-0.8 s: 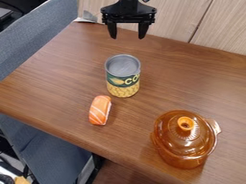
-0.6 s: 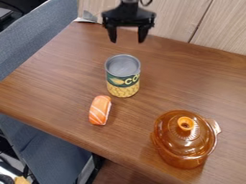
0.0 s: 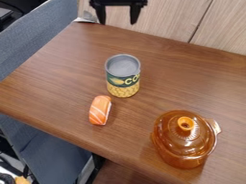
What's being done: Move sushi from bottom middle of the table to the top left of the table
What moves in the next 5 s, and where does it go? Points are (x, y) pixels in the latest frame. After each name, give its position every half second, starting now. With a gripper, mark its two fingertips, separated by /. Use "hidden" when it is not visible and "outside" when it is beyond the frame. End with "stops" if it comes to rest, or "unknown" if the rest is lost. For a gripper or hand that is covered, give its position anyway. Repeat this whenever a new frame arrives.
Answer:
orange salmon sushi: (100, 110) (100, 110) (100, 110) (99, 109) (98, 111) (99, 103) (101, 71) (106, 25) (108, 28) (105, 36) (103, 40)
black robot gripper: (103, 25)/(133, 24) (77, 50)/(110, 52) (73, 89)/(105, 94) (77, 107)/(107, 113) (85, 111)/(110, 117) (87, 105)/(110, 109) (89, 76)/(113, 77) (95, 33)/(117, 30) (98, 35)/(116, 30) (96, 43)/(112, 37) (93, 46)/(112, 41)

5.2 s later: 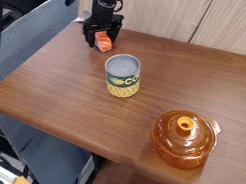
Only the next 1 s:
black robot gripper: (92, 47)/(113, 42) (93, 41)/(115, 35) (94, 36)/(116, 28)

